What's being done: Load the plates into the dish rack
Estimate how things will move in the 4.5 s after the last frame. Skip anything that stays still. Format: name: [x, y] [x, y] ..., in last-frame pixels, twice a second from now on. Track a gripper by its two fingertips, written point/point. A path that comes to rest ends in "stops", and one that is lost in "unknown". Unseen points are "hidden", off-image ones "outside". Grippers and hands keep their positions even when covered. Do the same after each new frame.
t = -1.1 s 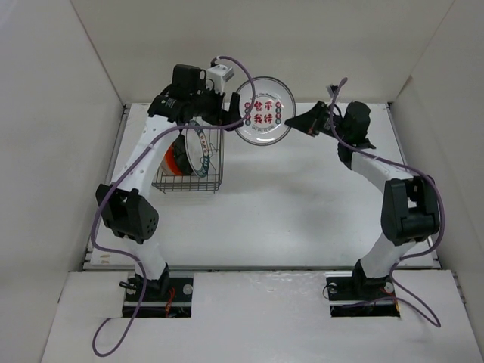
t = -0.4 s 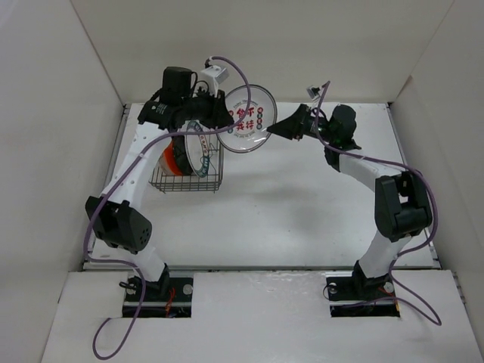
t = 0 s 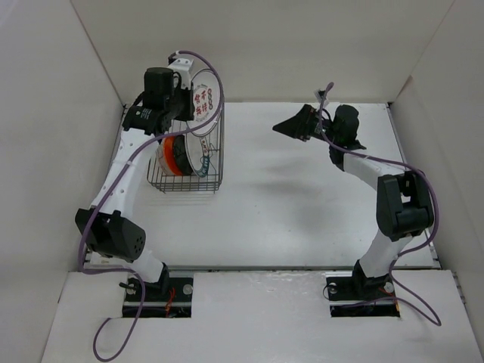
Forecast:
white plate with red characters: [204, 103] [195, 112] [197, 117] [197, 131] [199, 133] [200, 138] [202, 142] [205, 149] stops
robot's left gripper: [191, 107]/[194, 107] [186, 120]/[189, 120] [185, 122]/[188, 122] [188, 132]/[190, 132] [190, 134]/[193, 134] [191, 137]/[194, 137] [192, 137]/[199, 138] [193, 136]/[204, 137] [159, 113]/[189, 113] [108, 125]/[142, 120]
robot's right gripper: [273, 127]/[280, 129] [273, 137]/[283, 140] [277, 138]/[286, 142] [280, 138]/[289, 143] [281, 139]/[291, 144] [282, 140]/[291, 144] [282, 141]/[291, 146] [281, 142]/[290, 147] [293, 135]/[308, 139] [325, 125]/[351, 129]

